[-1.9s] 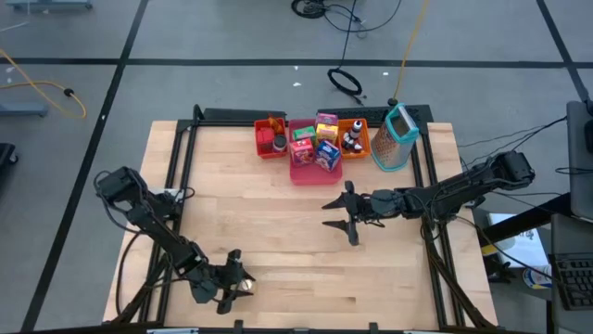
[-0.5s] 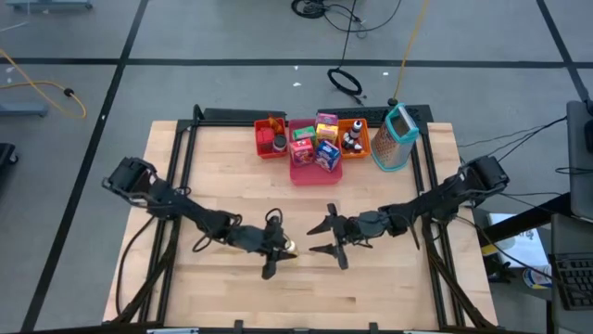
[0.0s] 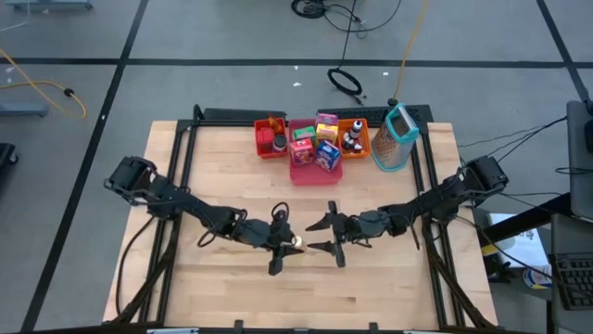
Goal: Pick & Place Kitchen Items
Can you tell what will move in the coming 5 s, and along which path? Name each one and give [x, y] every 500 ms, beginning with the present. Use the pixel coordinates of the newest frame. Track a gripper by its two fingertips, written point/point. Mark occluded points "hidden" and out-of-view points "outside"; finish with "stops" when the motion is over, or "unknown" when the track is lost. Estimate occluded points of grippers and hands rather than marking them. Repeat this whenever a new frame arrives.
yellow bottle with white cap: [296, 240] [296, 240] [296, 240] [299, 239] [309, 226] [326, 195] [343, 164] [356, 142] [358, 137] [356, 133] [354, 130]
robot's left gripper: [305, 245]/[305, 251] [305, 244]/[305, 250] [304, 244]/[303, 250] [304, 243]/[303, 254] [297, 237]/[296, 253] [291, 237]/[290, 253] [291, 237]/[290, 253] [292, 232]/[292, 248] [295, 226]/[295, 242] stops
robot's right gripper: [307, 244]/[306, 230] [295, 248]/[294, 234] [293, 248]/[292, 241] [293, 250]/[292, 242] [303, 234]/[303, 227] [319, 195]/[321, 188] [341, 154]/[345, 149] [353, 135]/[358, 130] stops

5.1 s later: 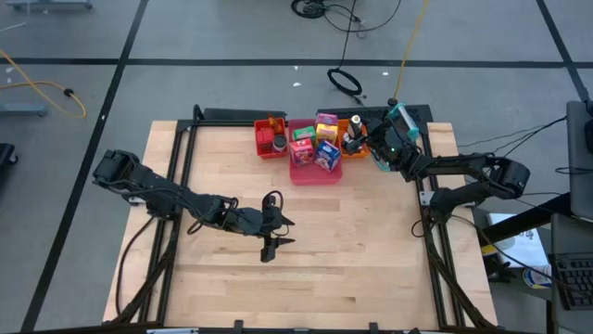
robot's left gripper: [296, 224]/[296, 240] [296, 224]/[296, 240] [296, 219]/[297, 234] [295, 211]/[296, 227] [281, 196]/[284, 212] [252, 187]/[255, 201] [242, 184]/[246, 196] stops
robot's right gripper: [353, 130]/[358, 127] [353, 133]/[359, 128] [348, 145]/[353, 140] [336, 158]/[339, 152] [347, 176]/[349, 169] [360, 191]/[361, 184] [363, 199]/[363, 193] [373, 200]/[372, 195] stops

